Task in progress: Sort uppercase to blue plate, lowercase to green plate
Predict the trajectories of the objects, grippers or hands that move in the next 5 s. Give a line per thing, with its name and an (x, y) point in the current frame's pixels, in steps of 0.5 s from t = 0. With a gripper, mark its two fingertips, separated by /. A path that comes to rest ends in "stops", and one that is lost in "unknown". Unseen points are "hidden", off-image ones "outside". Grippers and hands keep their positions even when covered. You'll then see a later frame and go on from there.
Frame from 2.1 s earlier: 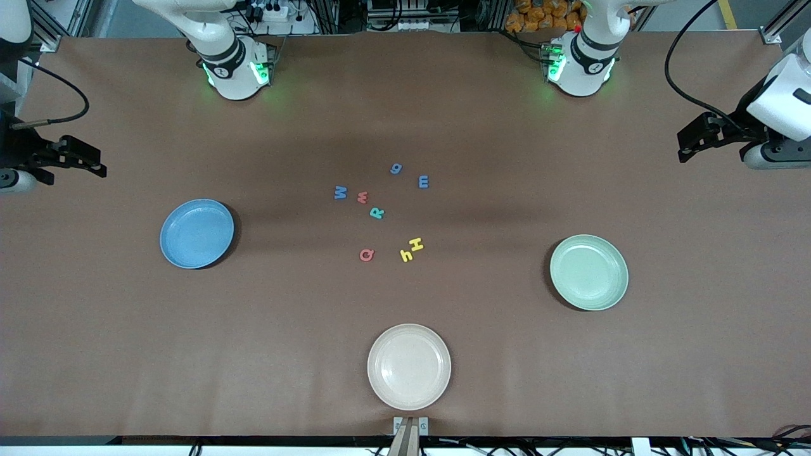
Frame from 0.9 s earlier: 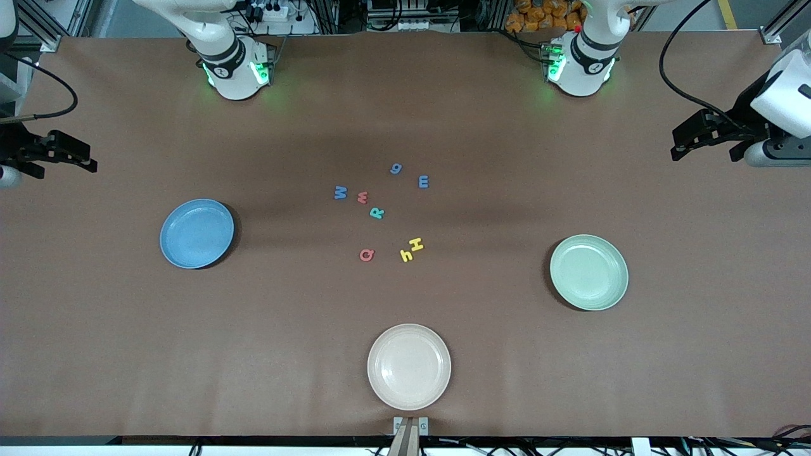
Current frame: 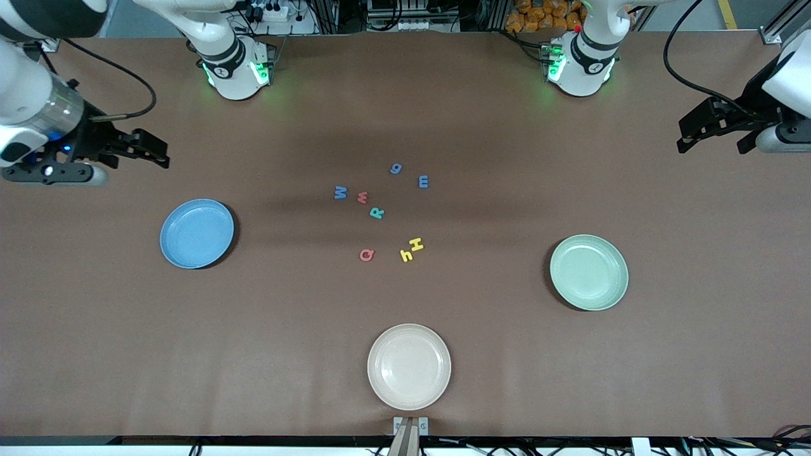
robot's left gripper: (681, 150)/(736, 150) (679, 149)/(733, 149) (659, 150)/(712, 151) (638, 149)/(691, 150) (637, 146)/(689, 147) (635, 143)/(687, 145) stops
robot's right gripper: (119, 164)/(166, 164) (189, 164)/(233, 168) (252, 166)/(292, 174) (317, 177)/(352, 189) (357, 192)/(387, 209) (375, 212)/(401, 233) (383, 219)/(407, 242) (384, 219)/(408, 242) (393, 230)/(415, 253) (404, 230)/(423, 253) (404, 231)/(422, 253)

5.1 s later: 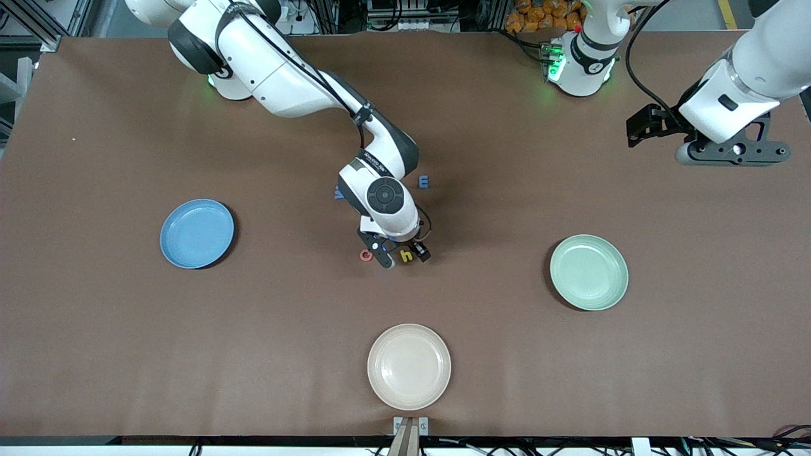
yellow letter H: (416, 244) (416, 244) (416, 244) (416, 244) (416, 244) (414, 244) hidden hidden hidden hidden (208, 251)
robot's left gripper: (631, 144)/(682, 145) (628, 145)/(679, 146) (627, 144)/(678, 146) (627, 144)/(678, 146) (626, 144)/(678, 146) (626, 144)/(677, 146) (626, 144)/(676, 145) (615, 143)/(665, 143) (573, 148)/(622, 148) (506, 166)/(552, 162) (435, 191)/(475, 191)
robot's right gripper: (403, 232)/(421, 254) (408, 232)/(424, 252) (411, 235)/(422, 248) (413, 238)/(421, 246) (413, 238)/(421, 246) (409, 236)/(417, 244) (404, 231)/(412, 239) (373, 237)/(383, 243) (312, 257)/(324, 260) (247, 266)/(259, 265) (192, 245)/(205, 244)

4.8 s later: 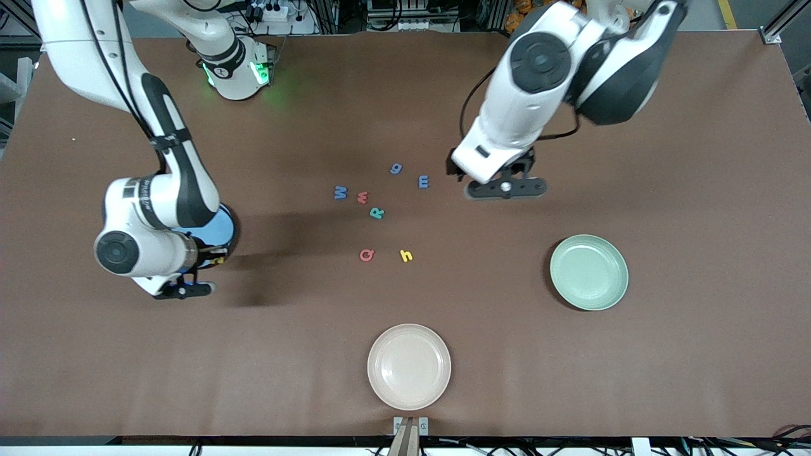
yellow letter H: (219, 260) (191, 237) (188, 233) (181, 235) (185, 241) stops
robot's left gripper: (458, 179)/(501, 177) (407, 202)/(444, 204) (373, 201)/(406, 205) (360, 204)/(390, 207) (351, 196)/(377, 197) (351, 194)/(374, 194) stops
robot's right gripper: (209, 253)/(221, 252) (183, 236)/(195, 235) (182, 231)/(194, 230) (173, 233)/(185, 231) (165, 234)/(188, 232) (151, 223)/(177, 221) (125, 206)/(154, 203) (116, 174)/(151, 169) (148, 162)/(185, 158) (180, 170)/(217, 164) (196, 166)/(234, 159)

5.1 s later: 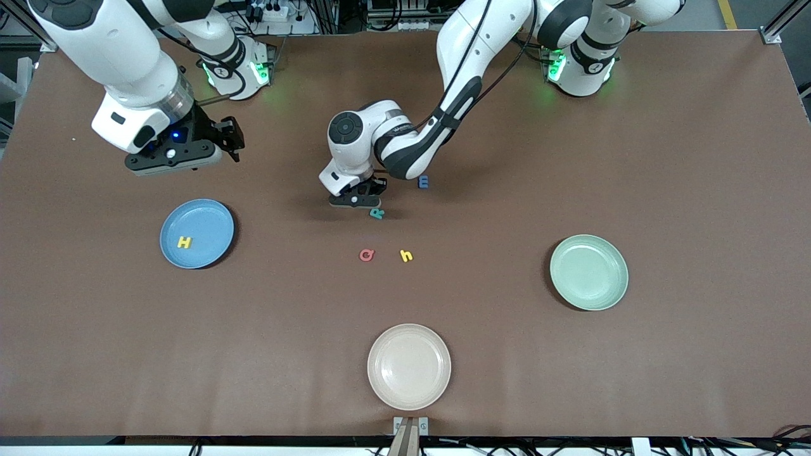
robot's left gripper: (357, 195)/(369, 195) (359, 198)/(368, 198) (376, 197)/(387, 197) (446, 205)/(458, 205) (556, 226)/(569, 227) (576, 248)/(587, 248) (588, 259)/(599, 259) (582, 265)/(595, 265) (581, 263)/(617, 267) (573, 250)/(614, 256) (562, 242)/(603, 250)
robot's right gripper: (197, 165)/(235, 158) (193, 166)/(232, 159) (203, 161)/(241, 153) (211, 170)/(248, 162) (218, 175)/(255, 173) (260, 179)/(293, 183) (302, 191)/(331, 199) (334, 201)/(358, 217) (348, 221)/(371, 239) (343, 249)/(363, 266) (353, 250)/(373, 266)

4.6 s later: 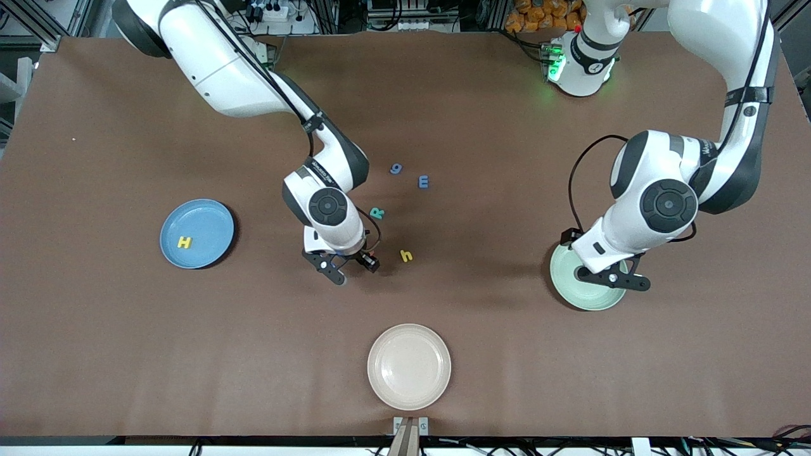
robot's left gripper: (571, 247)/(612, 253) (556, 239)/(598, 247) (521, 219)/(563, 222) (506, 196)/(547, 196) (464, 184)/(501, 181) (426, 174)/(460, 172) (415, 179)/(447, 179) (407, 180)/(438, 179) (408, 179)/(436, 178) stops
robot's right gripper: (348, 250)/(369, 267) (354, 250)/(373, 266) (356, 250)/(373, 264) (361, 251)/(374, 261) (363, 253)/(372, 260) (357, 249)/(366, 256) (329, 247)/(341, 252) (275, 257)/(288, 258) (217, 256)/(231, 255) (183, 242)/(196, 240) (183, 227)/(195, 224)

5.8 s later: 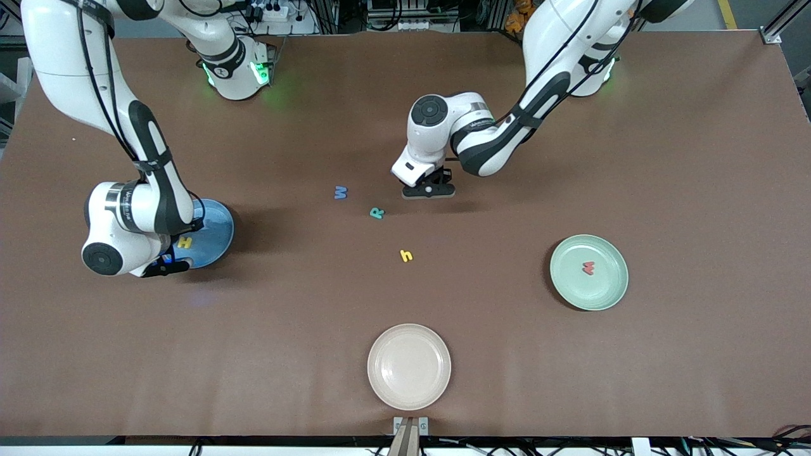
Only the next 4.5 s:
blue lowercase letter m: hidden hidden hidden (582, 238) (620, 245) (624, 251) (591, 258) hidden hidden hidden
robot's left gripper: (419, 191)/(428, 191) (445, 208)/(455, 207) (498, 223)/(509, 222) (580, 235)/(592, 234) (625, 239)/(636, 239) (622, 248)/(632, 247) (589, 259)/(599, 258) (573, 264)/(584, 263) (566, 268)/(599, 264) (546, 259)/(582, 258)
robot's right gripper: (172, 224)/(197, 220) (187, 215)/(214, 215) (233, 207)/(260, 210) (278, 202)/(306, 210) (314, 193)/(340, 202) (320, 191)/(344, 198) (326, 191)/(349, 197) stops

